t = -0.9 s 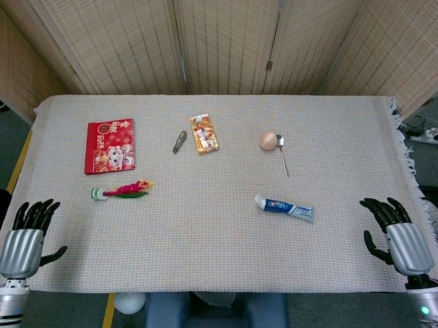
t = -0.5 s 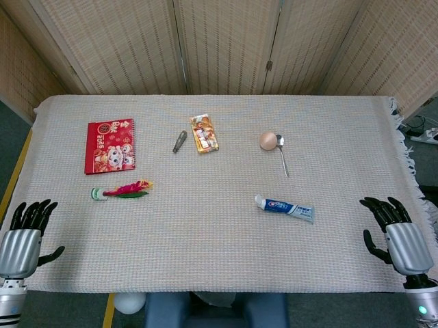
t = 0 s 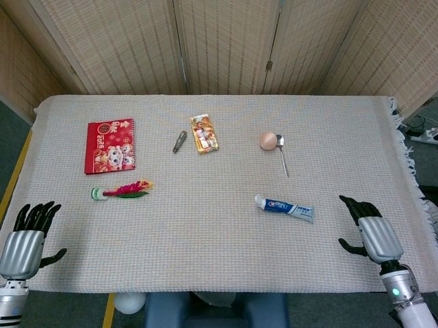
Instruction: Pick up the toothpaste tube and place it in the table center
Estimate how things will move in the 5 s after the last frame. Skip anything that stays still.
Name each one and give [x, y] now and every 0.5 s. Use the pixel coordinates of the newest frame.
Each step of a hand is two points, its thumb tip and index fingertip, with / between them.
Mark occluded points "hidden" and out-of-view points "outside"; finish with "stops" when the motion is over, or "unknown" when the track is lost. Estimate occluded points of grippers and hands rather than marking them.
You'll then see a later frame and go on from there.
blue and white toothpaste tube: [285, 208] [285, 208] [285, 208] [285, 206] [268, 209] [236, 211] [218, 212] [213, 213] [212, 213] [209, 213] [207, 212]
left robot hand: [66, 249]/[60, 205] [63, 252]/[58, 207] [63, 253]/[57, 208] [62, 253]/[57, 208] [70, 250]/[67, 206] [103, 231]/[112, 197] [133, 223]/[151, 200] [149, 225]/[169, 208] [153, 230]/[174, 213] [157, 232]/[179, 217] [152, 233]/[173, 216]
right robot hand: [340, 240]/[340, 196] [305, 227]/[301, 194] [287, 214]/[281, 195] [284, 213]/[279, 198] [268, 214]/[263, 202] [239, 215]/[231, 205] [223, 216]/[212, 206] [217, 216]/[207, 206] [216, 217]/[206, 207] [214, 217]/[204, 208] [211, 216]/[202, 206]

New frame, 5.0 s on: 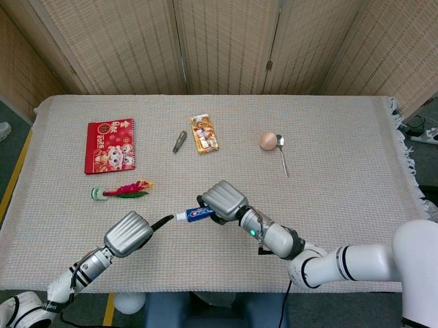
blue and white toothpaste tube: [207, 212] [209, 209] [196, 220] [181, 224] [167, 227] [163, 225] [164, 225] [199, 221] [222, 224] stops
left robot hand: [152, 233]/[173, 216] [143, 223]/[162, 198] [140, 228]/[138, 176] [142, 222]/[144, 173] [149, 221]/[153, 173] [166, 229]/[174, 178] [166, 226]/[174, 176] [154, 219]/[156, 174] [143, 215]/[140, 172] [114, 209]/[107, 163] [78, 219]/[71, 176]
right robot hand: [211, 216]/[202, 206] [214, 214]/[205, 204] [201, 225]/[193, 213] [183, 230]/[177, 216] [167, 233]/[162, 219] [162, 233]/[157, 217] [162, 232]/[157, 216] [200, 227]/[192, 214] [229, 226]/[213, 204] [265, 200]/[250, 177] [329, 207]/[317, 186]

